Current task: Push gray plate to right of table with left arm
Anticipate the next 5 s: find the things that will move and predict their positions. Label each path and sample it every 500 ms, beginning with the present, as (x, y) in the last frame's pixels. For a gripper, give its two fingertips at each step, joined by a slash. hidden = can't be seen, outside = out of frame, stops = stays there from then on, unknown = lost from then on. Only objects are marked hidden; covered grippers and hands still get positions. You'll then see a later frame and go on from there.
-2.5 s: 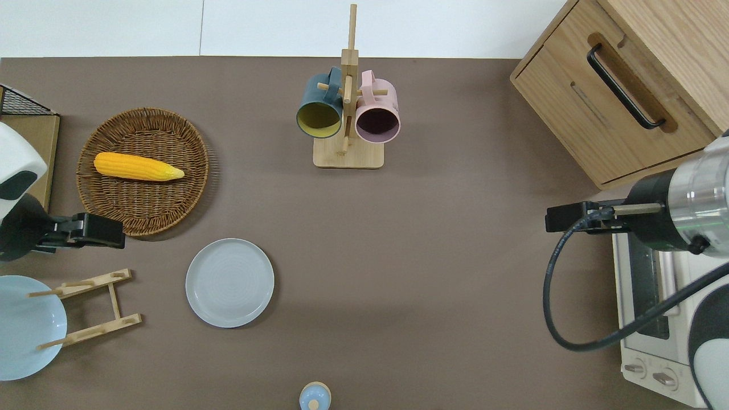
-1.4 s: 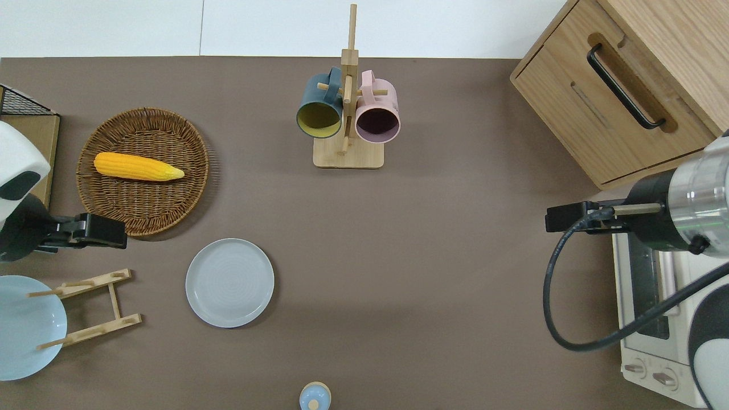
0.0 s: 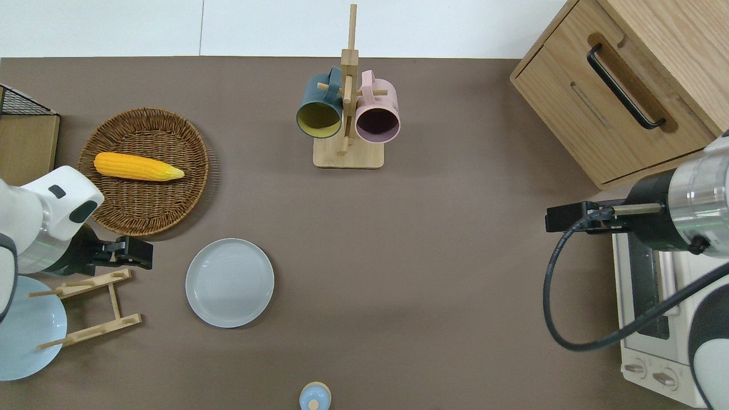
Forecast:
gray plate: (230, 282) (230, 282) (230, 282) (230, 282) (230, 282) (237, 287) (246, 291) (259, 295) (289, 294) (322, 294) (336, 295)
left gripper: (151, 262)/(153, 253) (170, 272)/(171, 264) (194, 287)/(195, 280) (200, 293)/(202, 287) (210, 300)/(211, 293) (216, 299)/(216, 292) (221, 297)/(221, 291) (232, 297)/(232, 290) (267, 299)/(266, 292) (303, 301)/(302, 294) (318, 304)/(317, 297)

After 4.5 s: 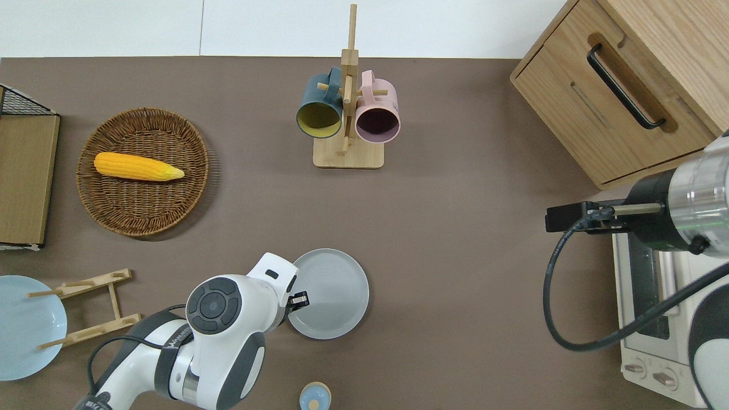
gray plate: (327, 294) (337, 295) (359, 297) (390, 299) (414, 298) (423, 296) (431, 295) stops
left gripper: (308, 302)/(306, 295) (319, 304)/(318, 297) (343, 309)/(341, 301) (375, 311)/(373, 304) (398, 309)/(397, 301) (410, 307)/(408, 299) (420, 304)/(418, 296) (426, 303)/(425, 295) (427, 303)/(424, 295) (413, 300)/(412, 292) (378, 288)/(377, 279)

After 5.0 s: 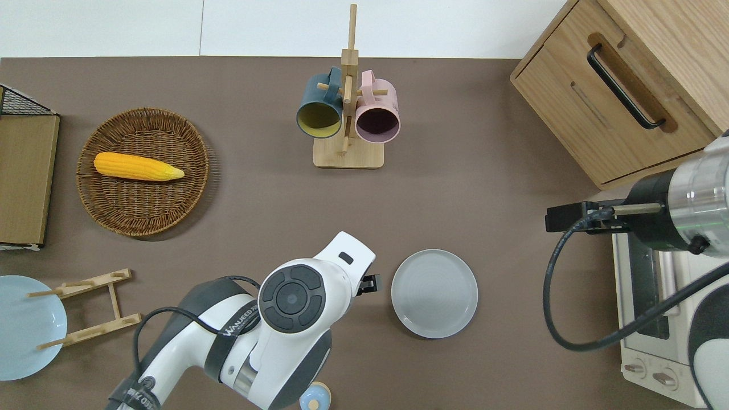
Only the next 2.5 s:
left gripper: (378, 288)/(377, 279) (330, 280)/(329, 270) (262, 269)/(262, 260) (183, 266)/(182, 257) (153, 262)/(151, 253) (116, 267)/(114, 257)

